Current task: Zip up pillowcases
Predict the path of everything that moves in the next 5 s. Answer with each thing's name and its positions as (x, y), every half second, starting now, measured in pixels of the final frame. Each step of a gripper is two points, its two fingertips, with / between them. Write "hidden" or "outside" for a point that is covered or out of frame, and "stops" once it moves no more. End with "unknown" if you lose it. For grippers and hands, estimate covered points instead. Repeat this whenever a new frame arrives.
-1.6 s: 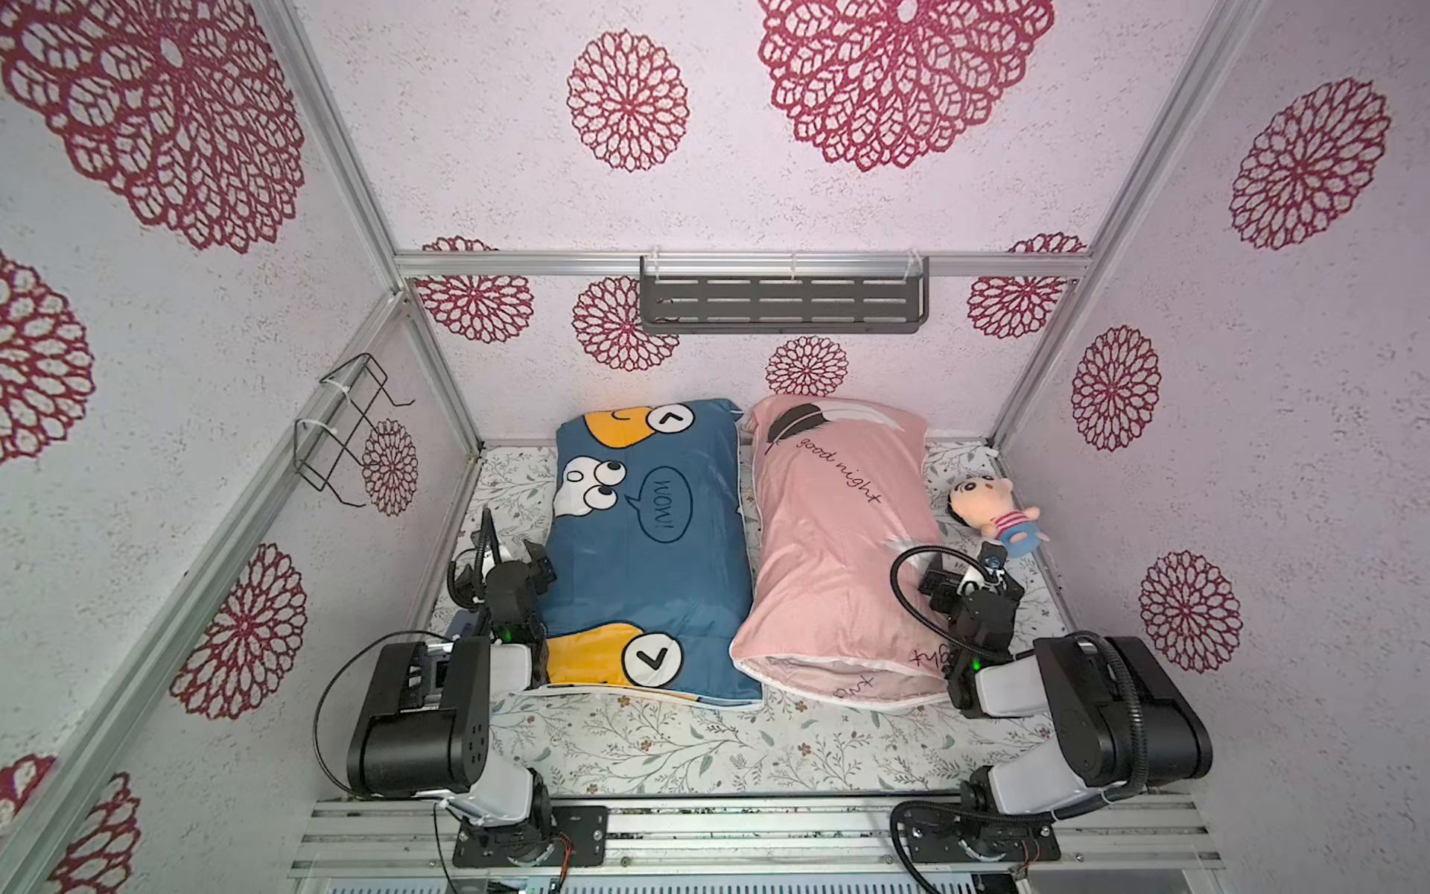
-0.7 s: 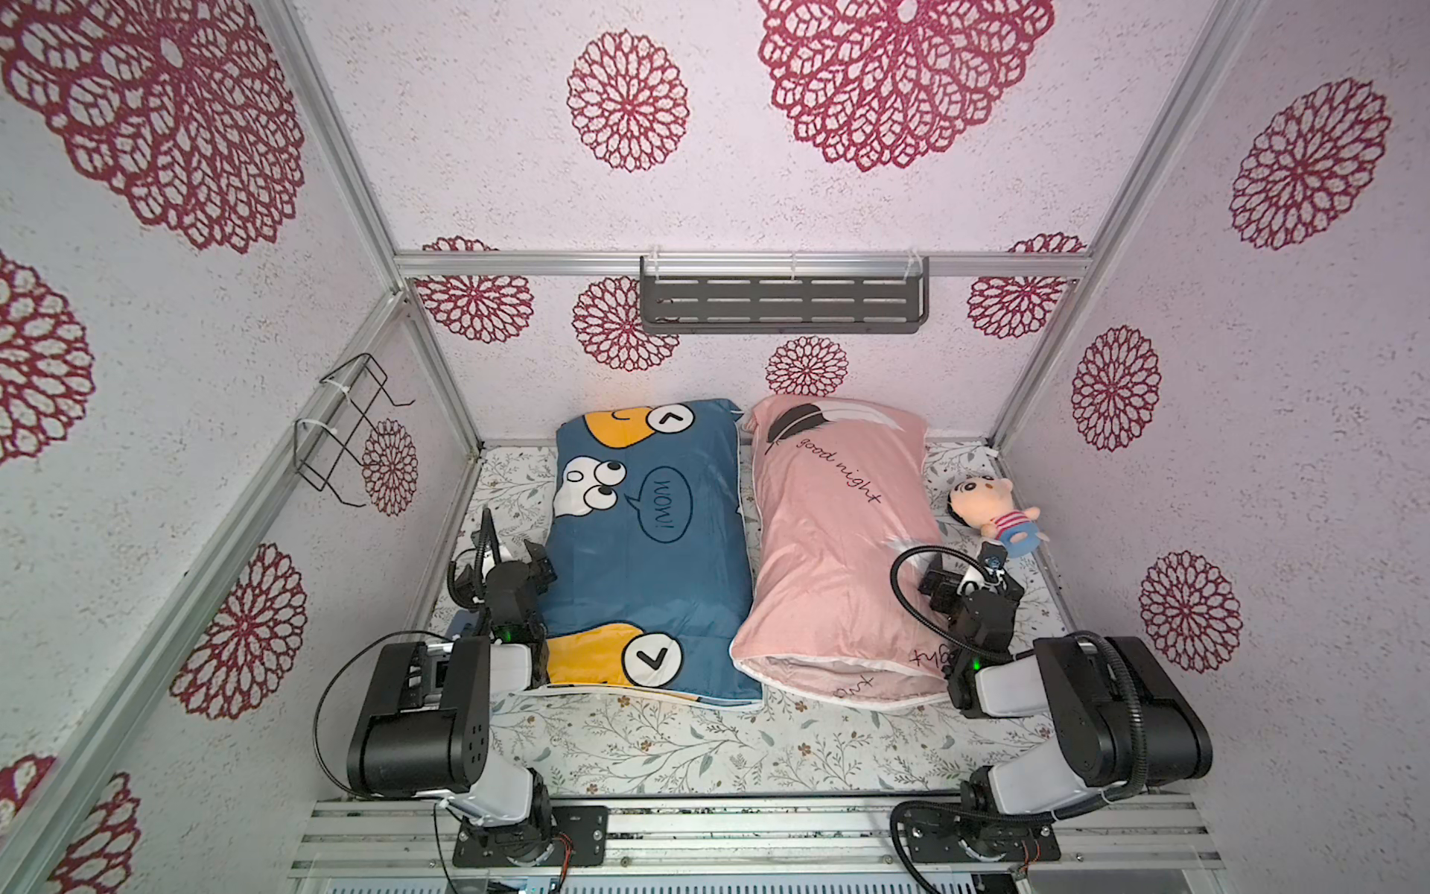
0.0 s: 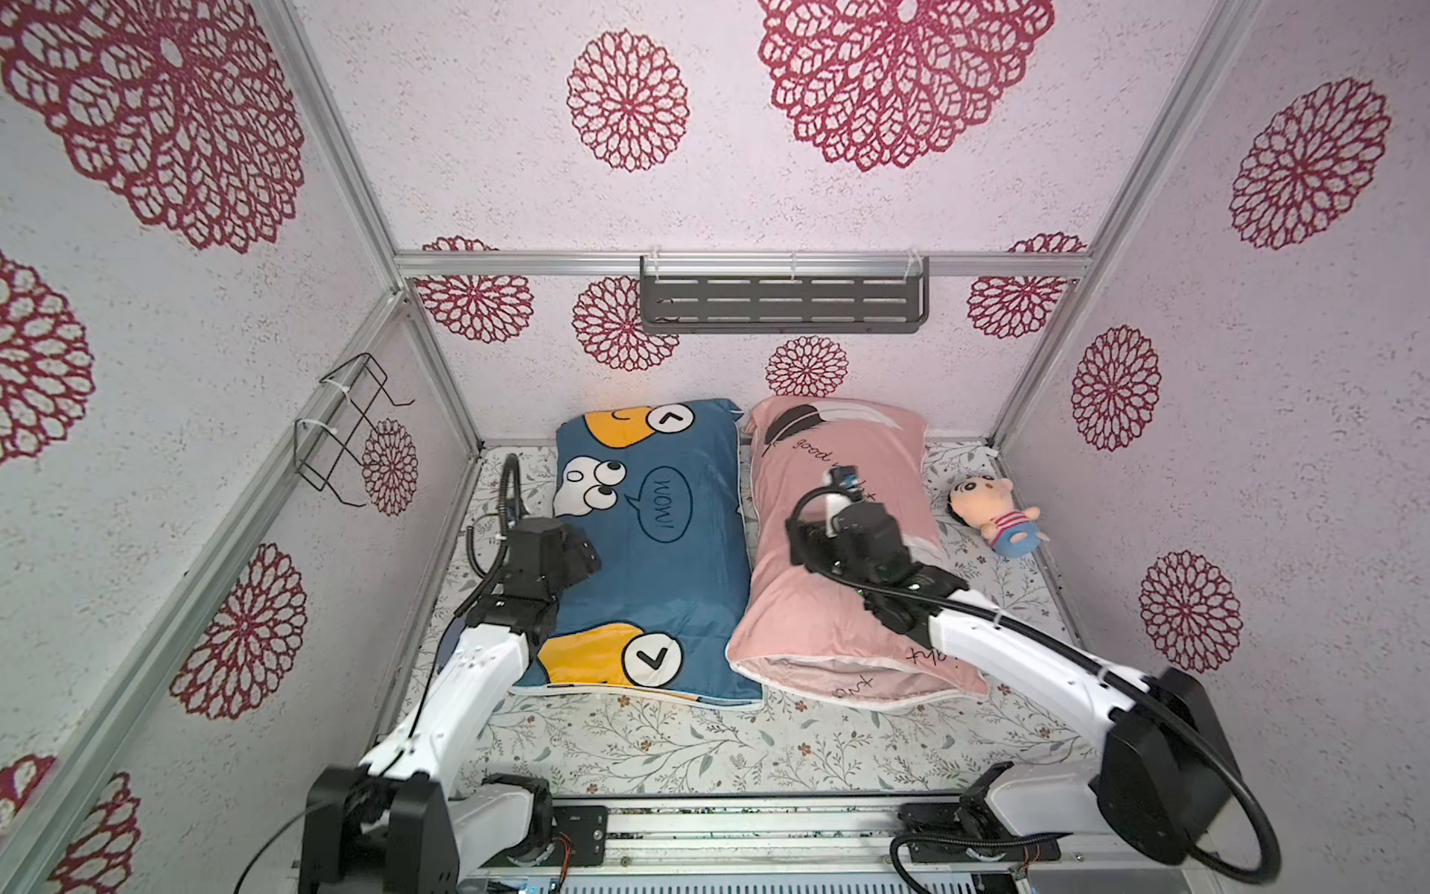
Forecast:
blue cartoon pillow: (646, 552) (663, 550) (679, 548) (684, 546) (688, 543) stops
pink good night pillow: (847, 557) (873, 553) (899, 550) stops
robot's left gripper: (529, 564)/(580, 538) (576, 619)/(627, 600) (622, 587)/(679, 577) (547, 706)/(600, 670) (592, 703)/(621, 682) (610, 704)/(649, 684) (626, 695)/(663, 681) (645, 694)/(650, 692) (657, 649)/(660, 649) stops
robot's right gripper: (788, 524)/(835, 518) (776, 589)/(809, 587) (822, 587)/(863, 585) (737, 611)/(775, 602) (758, 588)/(791, 588) (759, 588)/(792, 589) (760, 589)/(794, 590) (759, 590)/(795, 591) (735, 626)/(763, 626) (702, 653)/(707, 655) (668, 652)/(671, 655)

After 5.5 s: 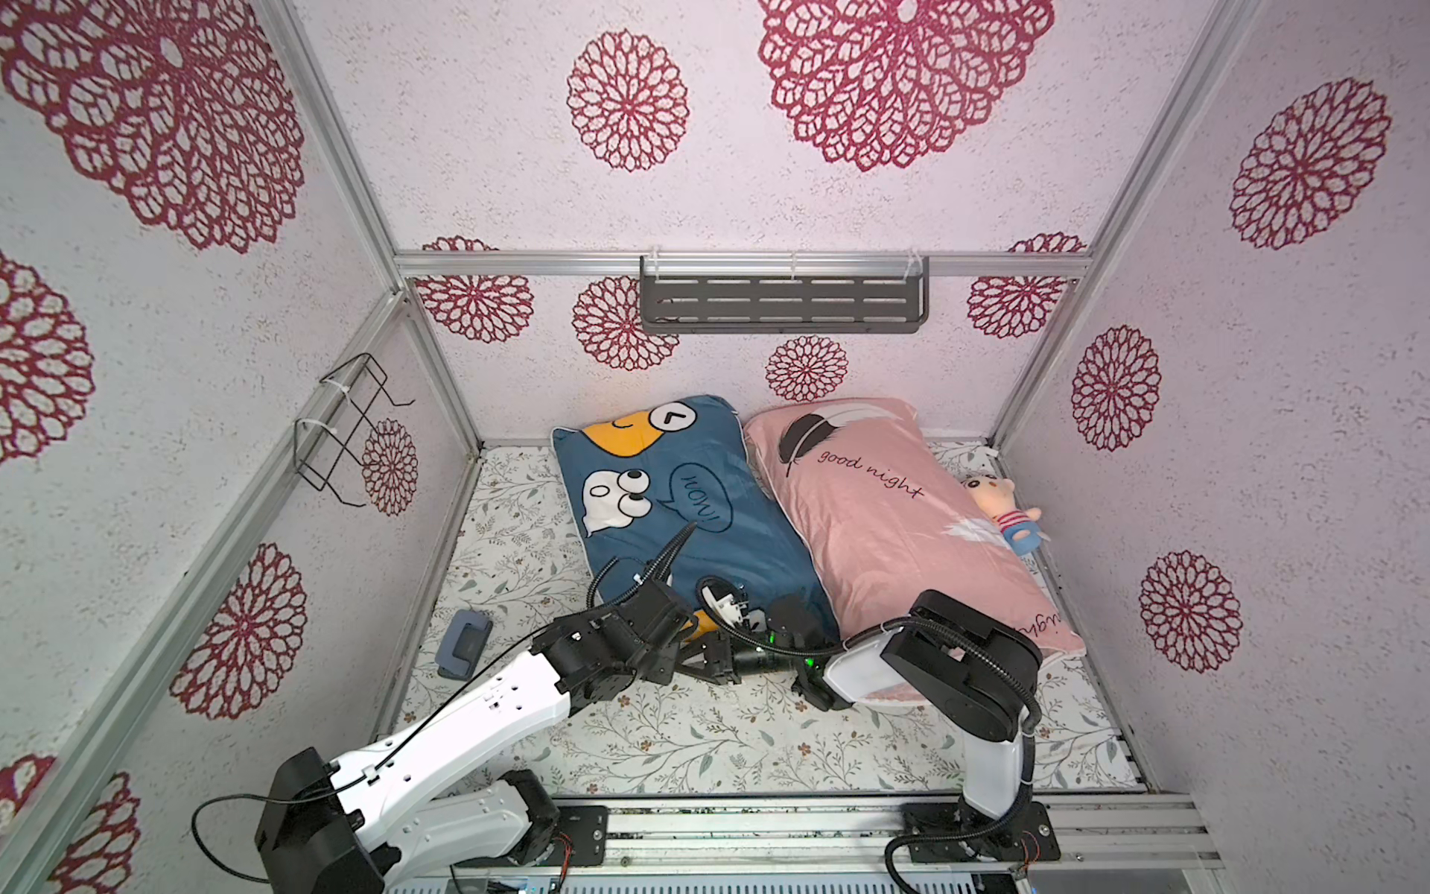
robot's right gripper: (667, 661)/(670, 663) (688, 647)/(691, 650) (682, 640)/(685, 643) (682, 639)/(685, 642) (688, 642)/(690, 644) (688, 640)/(690, 643) (688, 640)/(689, 642) (688, 640)/(689, 641) (690, 640)/(690, 641) (693, 641)/(693, 641) (700, 647)/(701, 647)

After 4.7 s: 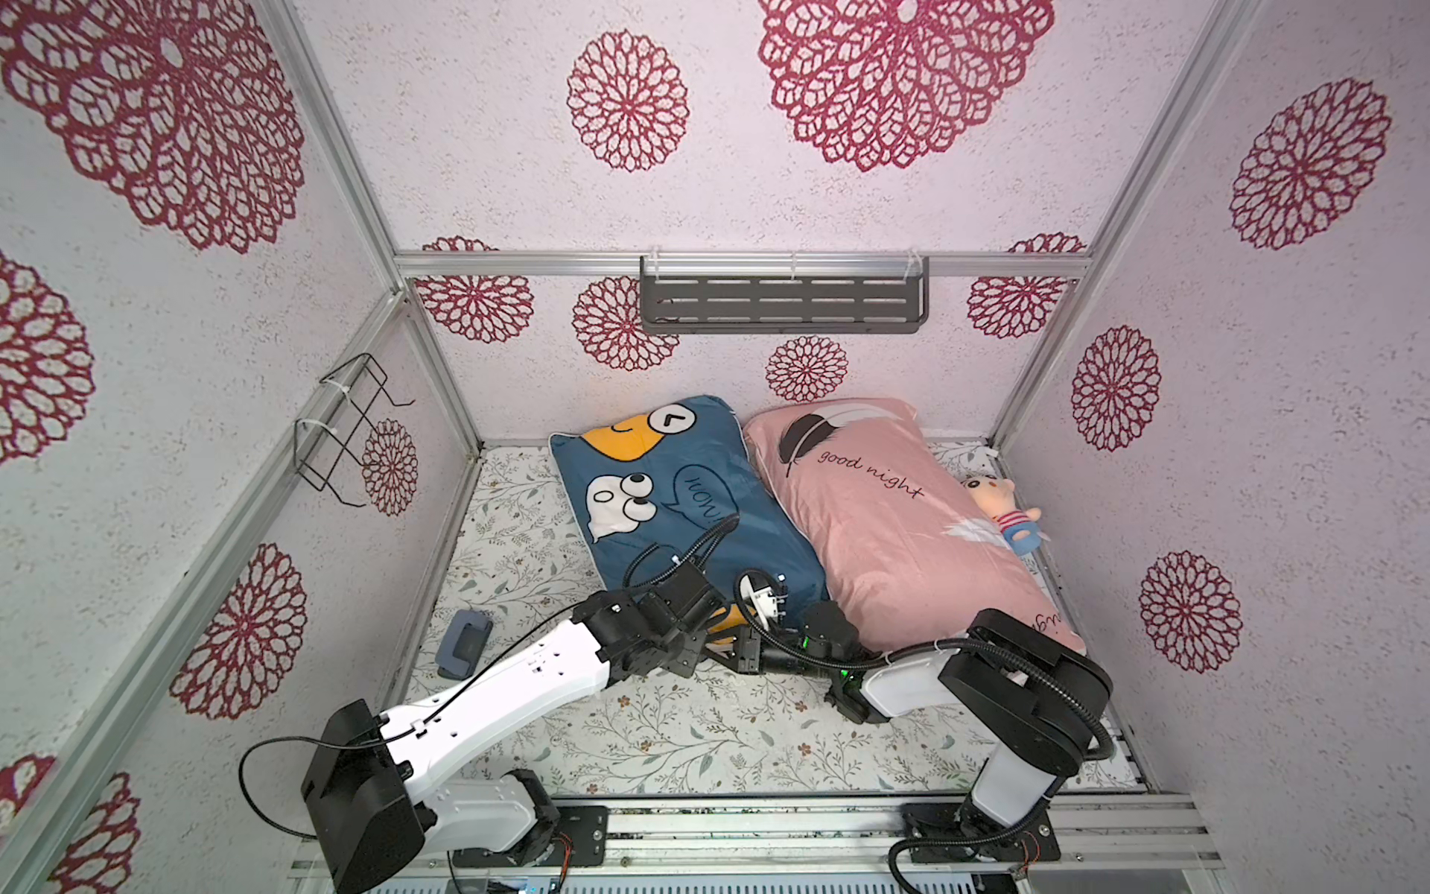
blue cartoon pillow: (686, 527) (686, 527) (683, 530) (677, 535) (673, 539) (673, 542) (671, 550) stops
pink good night pillow: (903, 550) (903, 550) (903, 550) (903, 550) (903, 550) (903, 550) (903, 550) (903, 550) (896, 551) (871, 556) (860, 560)
robot's left gripper: (674, 638)/(677, 639) (656, 634)/(659, 635) (627, 644)/(629, 644) (591, 651)/(594, 651) (572, 654)/(575, 653) (564, 651)/(574, 649) (571, 535)/(637, 528) (758, 522)/(814, 531) (819, 572)/(866, 581) (745, 526)/(792, 533) (817, 530)/(863, 541)
robot's right gripper: (696, 643)/(696, 643) (706, 647)/(707, 647) (722, 656)/(723, 656) (749, 664)/(750, 664) (789, 676)/(791, 676) (802, 685)/(808, 685) (821, 612)/(876, 617) (976, 566)/(1032, 596) (967, 587)/(1013, 618) (885, 612)/(928, 631) (891, 603)/(942, 621)

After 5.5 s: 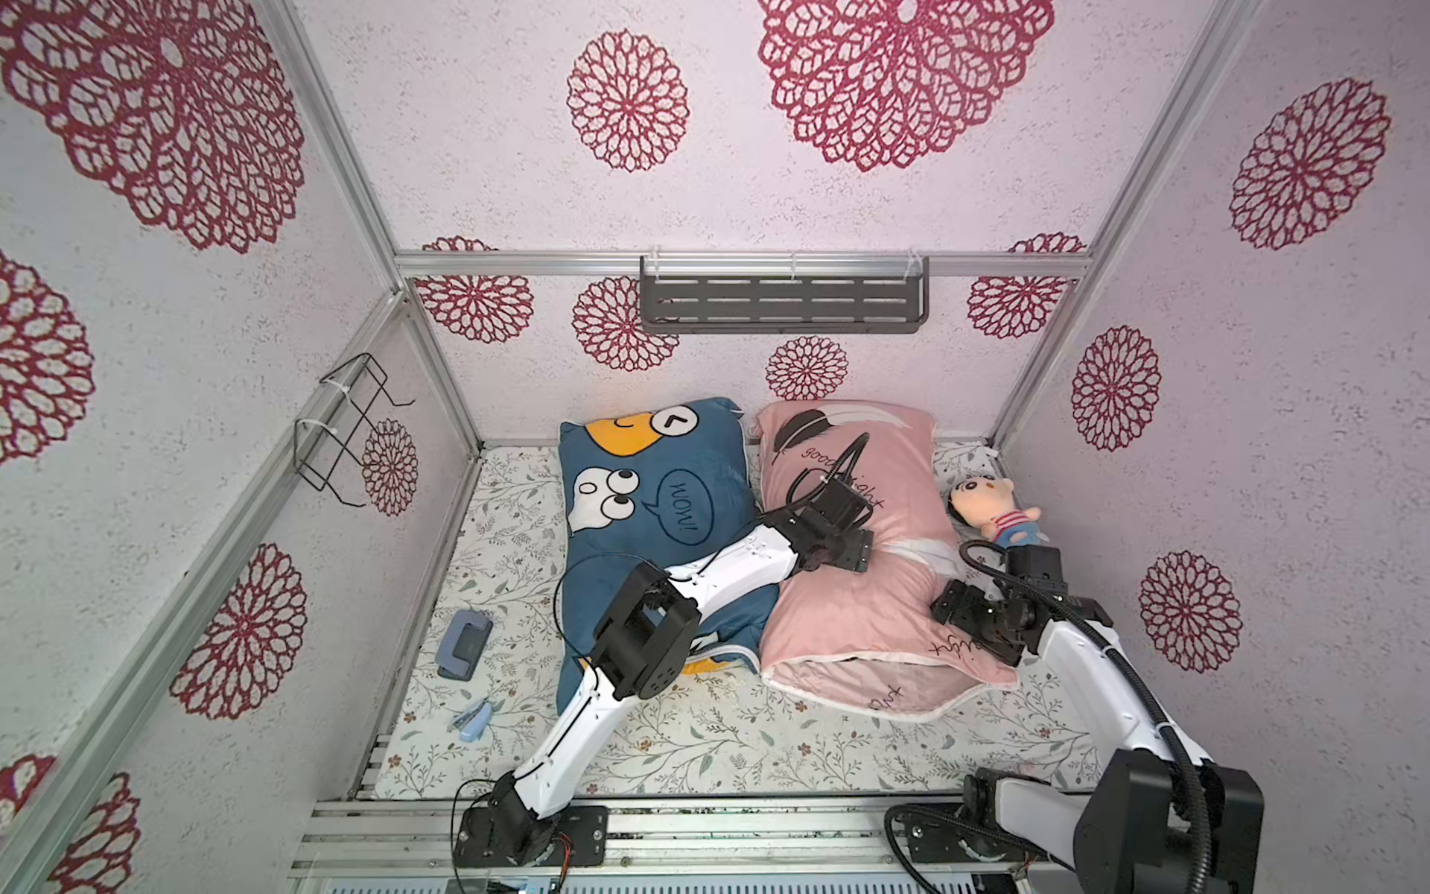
blue cartoon pillow: (657, 550) (636, 541) stops
pink good night pillow: (862, 561) (830, 549) stops
robot's left gripper: (818, 538)/(862, 547) (751, 522)/(794, 525) (779, 532)/(827, 541) (767, 540)/(810, 541) (765, 539)/(808, 537) (764, 539)/(805, 536) (762, 538)/(804, 535) (727, 510)/(780, 506) (822, 508)/(857, 505) (877, 601)/(900, 592) (893, 612)/(915, 601)
robot's right gripper: (931, 608)/(978, 637) (840, 581)/(881, 596) (877, 606)/(920, 630) (911, 655)/(952, 691) (914, 667)/(932, 692) (917, 680)/(933, 703) (924, 681)/(928, 686) (934, 669)/(935, 671) (911, 642)/(912, 644) (915, 622)/(916, 624) (915, 606)/(916, 608)

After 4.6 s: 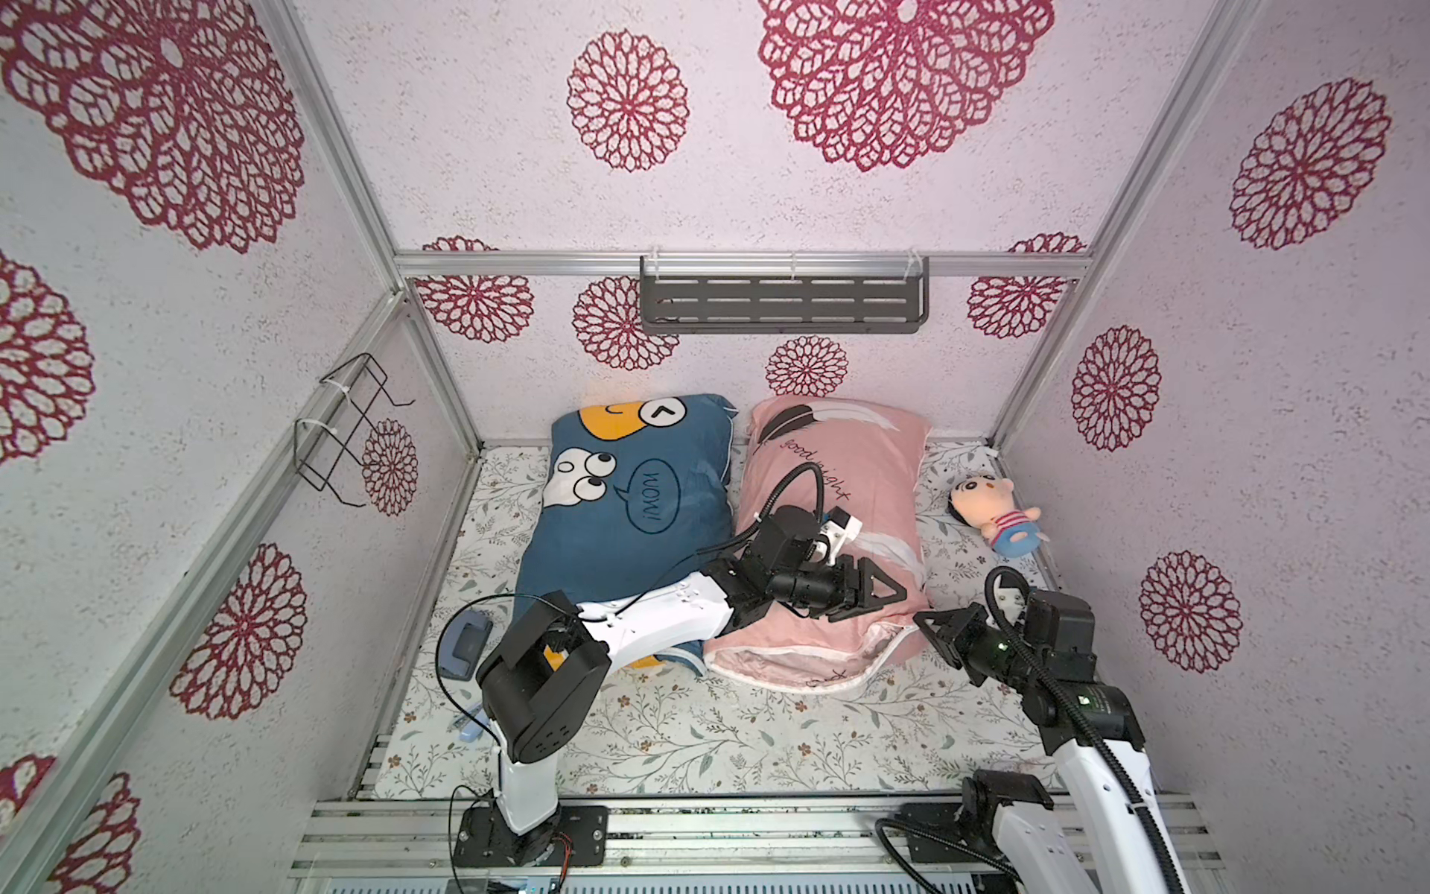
robot's left gripper: (883, 605)/(905, 595) (893, 615)/(915, 604) (901, 614)/(920, 602) (900, 622)/(918, 609) (901, 621)/(912, 612) (899, 622)/(908, 616) (899, 623)/(910, 613) (898, 624)/(907, 617) stops

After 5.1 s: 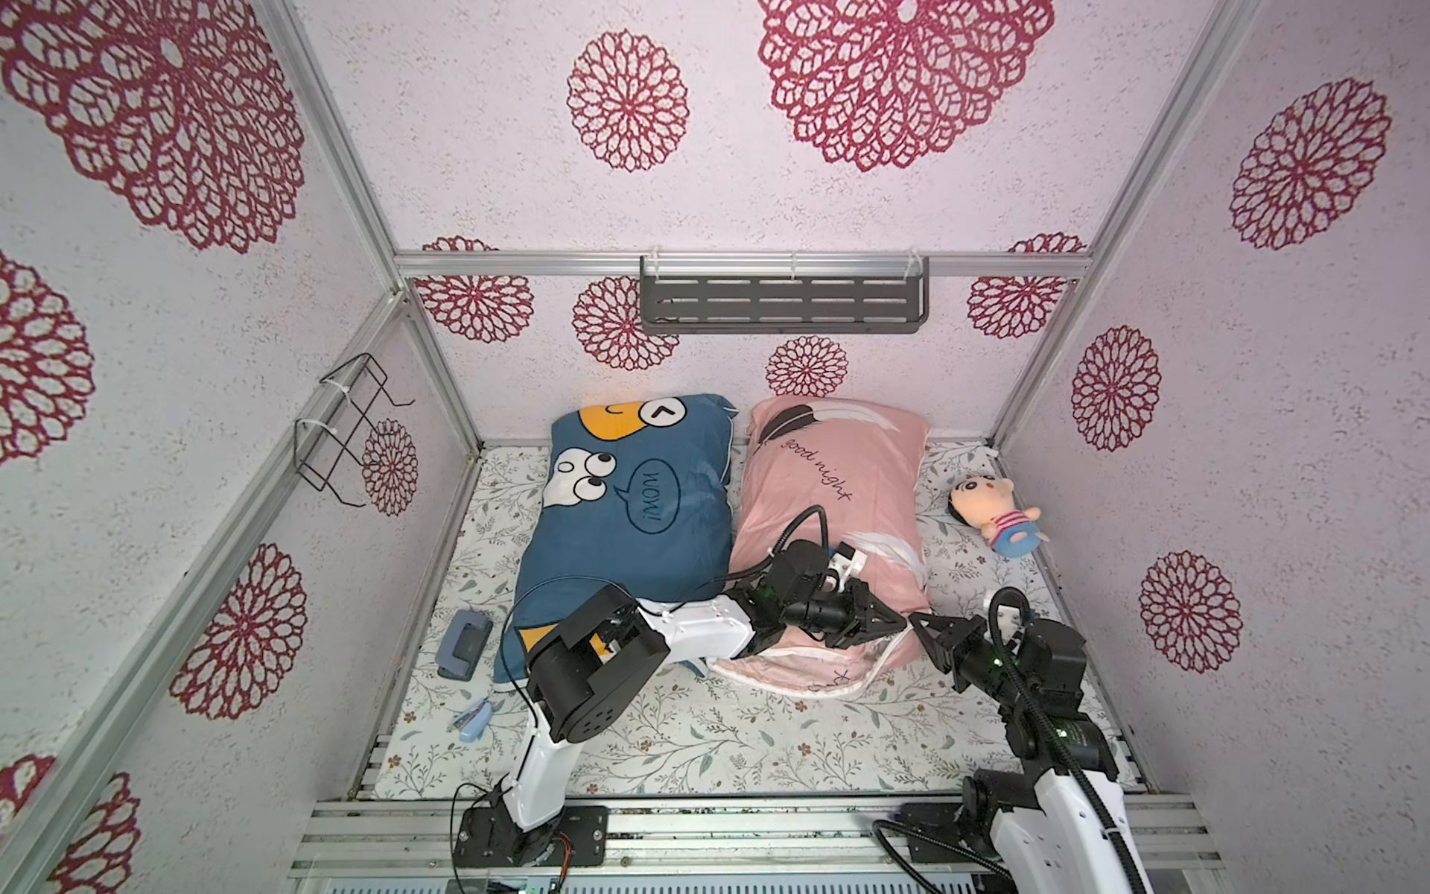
pink good night pillow: (825, 548) (825, 548) (828, 543) (830, 540) (837, 535) (846, 528) (853, 520) (854, 519) (858, 527) (867, 545) (867, 545)
robot's left gripper: (903, 628)/(906, 625) (905, 628)/(906, 627) (900, 620)/(902, 619) (890, 625)/(892, 624) (870, 631)/(871, 631) (850, 637)/(851, 637) (815, 662)/(817, 662) (793, 676)/(795, 677) (774, 670)/(788, 674) (704, 585)/(761, 594) (507, 520)/(557, 492)
robot's right gripper: (909, 617)/(909, 619) (911, 617)/(912, 619) (923, 600)/(923, 602) (926, 587)/(926, 589) (939, 553)/(940, 555) (949, 524)/(950, 526) (960, 494)/(961, 495) (962, 492)/(963, 494) (950, 500)/(975, 522) (939, 524)/(992, 551) (924, 511)/(972, 532)

